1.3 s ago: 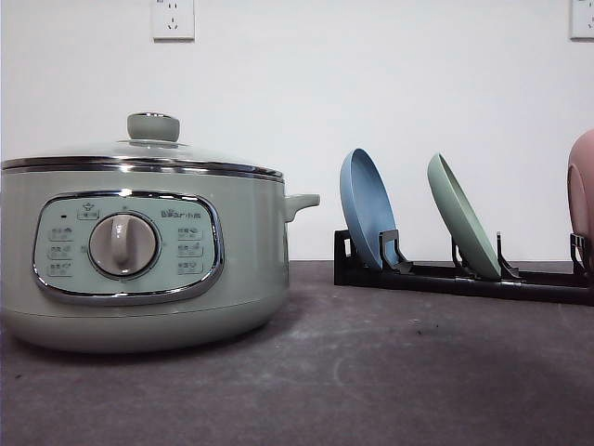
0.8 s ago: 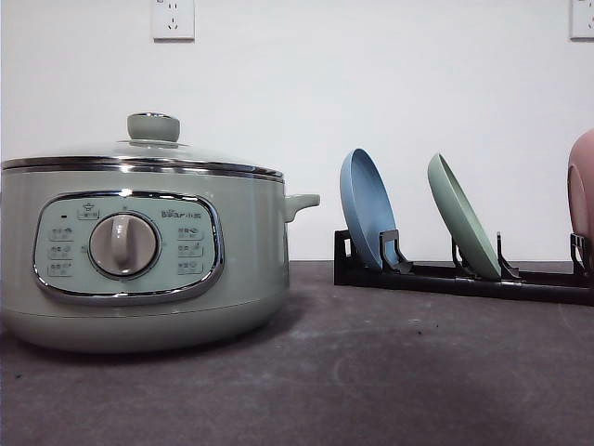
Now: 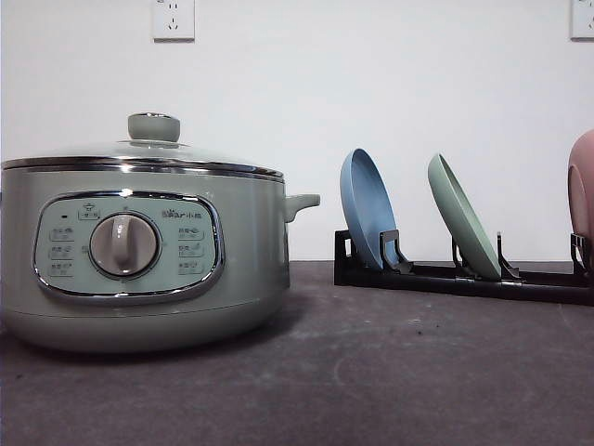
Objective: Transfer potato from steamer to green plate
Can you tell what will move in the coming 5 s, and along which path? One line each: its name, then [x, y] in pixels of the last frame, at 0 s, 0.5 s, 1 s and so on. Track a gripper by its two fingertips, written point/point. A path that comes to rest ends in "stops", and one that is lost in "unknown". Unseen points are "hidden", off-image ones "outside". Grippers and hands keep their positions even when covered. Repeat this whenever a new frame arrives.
green plate: [464, 216] [464, 216] [464, 216] [464, 216] [464, 216] [464, 216] [465, 217] [465, 218] [467, 195] [473, 146] [478, 96]
robot's right gripper: outside outside outside outside/[538, 0] [439, 40]/[474, 64] [417, 133]/[450, 150] [419, 174]/[429, 179] [424, 177]/[424, 177] [421, 122]/[421, 122] [426, 16]/[426, 16] [438, 4]/[438, 4]

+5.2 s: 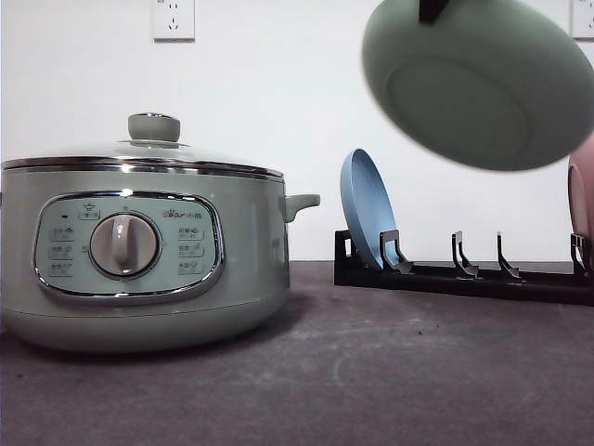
green plate: [480, 76] [471, 167] [462, 258] [453, 348] [453, 362] stops
robot's left gripper: outside outside outside outside outside outside outside outside outside [101, 54]/[149, 30] [137, 125]/[184, 113]
robot's right gripper: [416, 35]/[417, 35] [426, 207]/[427, 207] [407, 303]/[408, 303] [402, 403]/[408, 391] [388, 415]/[408, 381] [321, 92]/[351, 105] outside outside outside outside outside

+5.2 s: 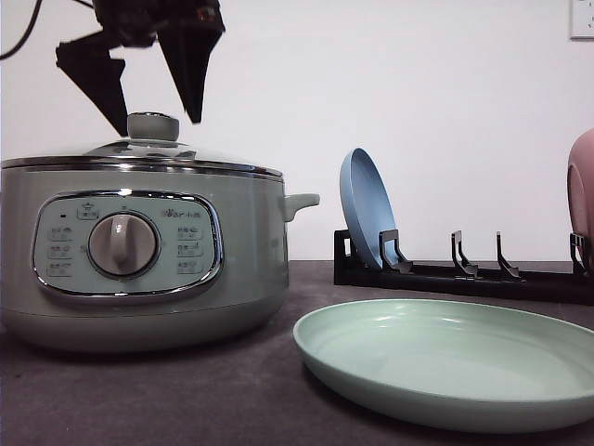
glass steamer lid: [143, 152] [143, 152] [143, 152] [143, 152] [131, 138] [80, 99] [18, 84] [6, 87] [0, 90] stops
robot's left gripper: [141, 137]/[187, 127] [145, 147]/[176, 142] [150, 147]/[170, 143] [158, 143]/[159, 143] [156, 137]/[157, 137] [102, 82]/[102, 82] [11, 62]/[12, 62] outside outside outside outside
robot's right gripper: outside outside outside outside outside outside outside outside outside/[253, 11] [133, 90]/[178, 122] [117, 200]/[175, 215]

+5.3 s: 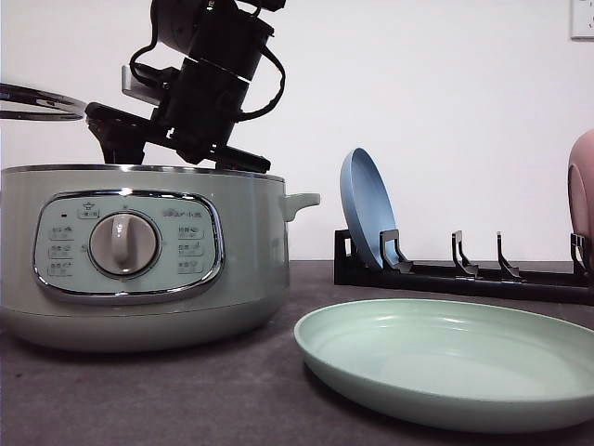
glass steamer lid: [0, 89] [0, 89] [0, 89] [0, 86] [12, 79] [49, 75] [85, 72] [98, 68] [110, 66] [129, 105] [143, 136]
orange-brown potato: hidden hidden hidden [227, 51] [342, 9] [408, 110] [441, 273] [448, 326] stops
robot's left gripper: outside outside outside outside [12, 61]/[13, 61] [77, 53]/[78, 52] [100, 48]/[101, 47] [114, 44]/[115, 44] [124, 42]/[125, 42] [153, 92]/[154, 92] [160, 121]/[161, 120]
robot's right gripper: [112, 225]/[171, 237] [116, 253]/[154, 259] [128, 219]/[148, 223] [207, 15]/[225, 25] [325, 10]/[342, 20] [396, 133]/[413, 141] [402, 285]/[420, 288] [397, 340]/[439, 343] [387, 292]/[448, 301] [399, 83]/[456, 109] [430, 19]/[486, 52]

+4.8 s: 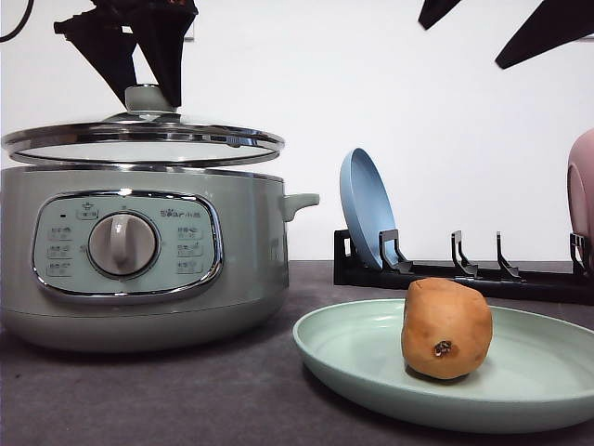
glass steamer lid: [143, 134] [143, 142] [143, 148] [143, 151] stops
robot's left gripper: [160, 113]/[161, 113] [162, 130]/[163, 130] [162, 134]/[163, 133] [160, 144]/[160, 144] [143, 148]/[178, 142] [146, 112]/[191, 103] [171, 11]/outside outside outside outside outside
robot's right gripper: [424, 32]/[480, 64] [432, 18]/[489, 52] [432, 18]/[489, 52] [432, 18]/[488, 52] [431, 17]/[488, 51] [431, 17]/[487, 51] [432, 20]/[486, 64] [461, 44]/[516, 93] [502, 78]/[502, 78] stops

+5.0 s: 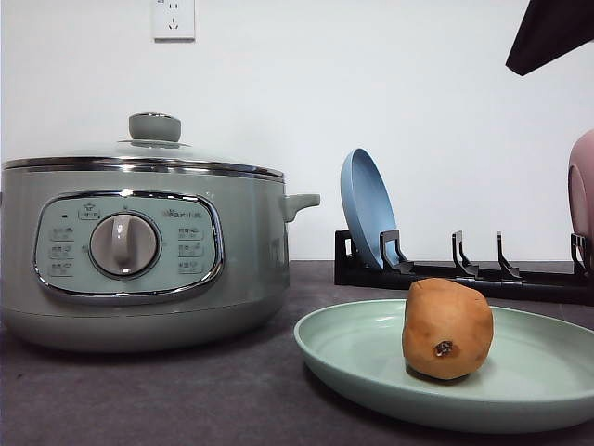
robot's right gripper: [499, 76]/[499, 76] [499, 76]/[499, 76] [499, 76]/[499, 76] [499, 76]/[499, 76] [499, 76]/[499, 76] [499, 76]/[499, 76] [499, 75]/[499, 75] [500, 75]/[500, 75] [592, 1]/[592, 1] outside outside

